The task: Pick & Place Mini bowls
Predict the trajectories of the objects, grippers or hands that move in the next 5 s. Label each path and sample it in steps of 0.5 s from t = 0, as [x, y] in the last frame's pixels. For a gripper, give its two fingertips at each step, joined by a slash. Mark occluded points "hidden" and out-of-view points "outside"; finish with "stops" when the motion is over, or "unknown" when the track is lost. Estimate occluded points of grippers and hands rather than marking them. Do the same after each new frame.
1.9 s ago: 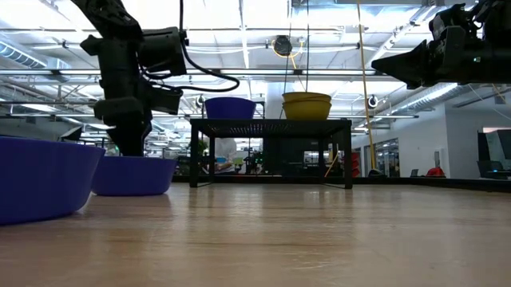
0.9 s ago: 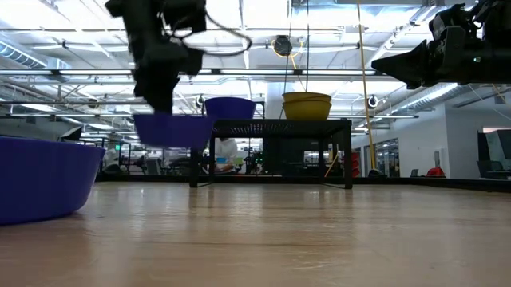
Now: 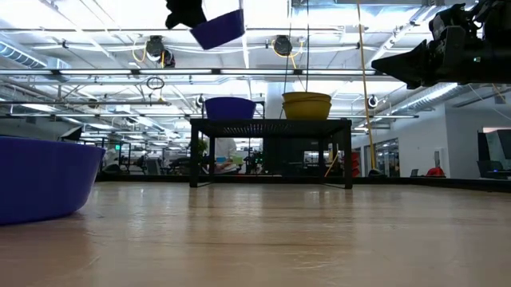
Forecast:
purple mini bowl: [219, 30] [225, 57] [228, 96] [230, 100] [230, 104] stops
robot's left gripper: [210, 35]/[211, 35] [215, 61]/[215, 61] [217, 99]/[217, 99] [220, 101]/[222, 99] [216, 96]/[219, 95] [231, 46]/[232, 45] [235, 51]/[235, 51] [227, 79]/[227, 79] [224, 89]/[224, 89] [222, 91]/[222, 91] [221, 72]/[221, 71]

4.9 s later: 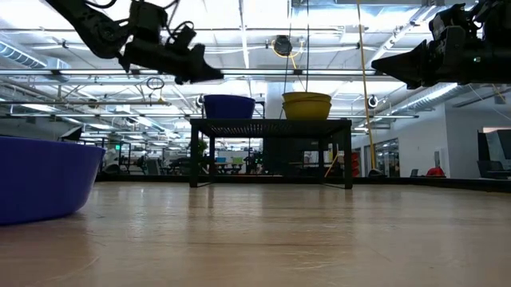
purple mini bowl: [16, 180] [16, 180] [16, 180] [16, 180] [16, 180] [25, 180] [73, 179] [120, 178] [172, 177] [182, 177] [182, 177]
robot's left gripper: [223, 75]/[223, 75] [225, 102]/[226, 101] [231, 63]/[231, 63] [231, 50]/[231, 50] [177, 39]/[177, 38] [149, 89]/[143, 79] [100, 139]/[80, 131] [142, 171]/[128, 181] [185, 126]/[183, 135] [179, 133]/[178, 129] [178, 171]/[176, 171]

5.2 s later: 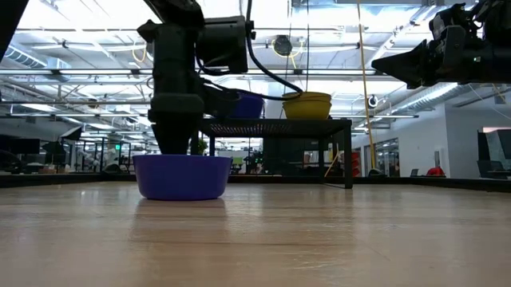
robot's left gripper: [174, 178]/[173, 179] [181, 176]/[179, 178] [184, 176]/[183, 178] [185, 176]/[183, 177] [185, 176]/[183, 177] [184, 176]/[184, 177] stops

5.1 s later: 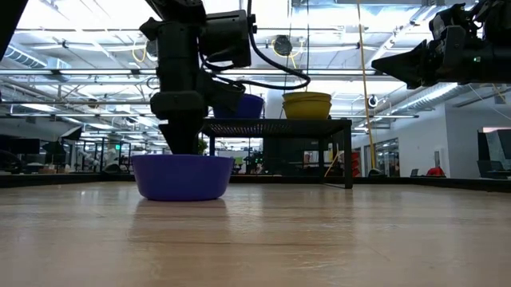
purple mini bowl: [182, 177] [185, 123] [213, 63] [230, 52] [240, 56] [234, 92] [233, 100] stops
robot's left gripper: [187, 174]/[186, 174] [187, 126]/[187, 126] [209, 67]/[210, 67] [214, 63]/[214, 63] [229, 61]/[229, 60] [221, 95]/[223, 94] [221, 97]/[223, 96] [225, 65]/[232, 57] outside outside [91, 23]/[98, 18]

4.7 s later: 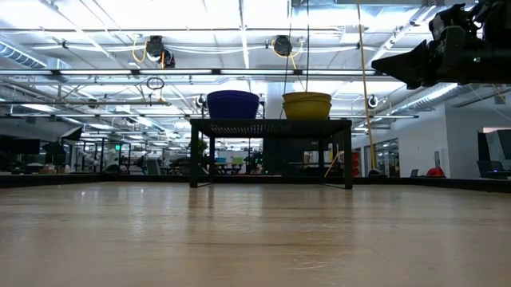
robot's left gripper: outside [116, 55]/[125, 51] [114, 42]/[124, 37] [116, 75]/[124, 64] [144, 63]/[140, 48] [142, 80]/[142, 73] [141, 96]/[139, 91] stops

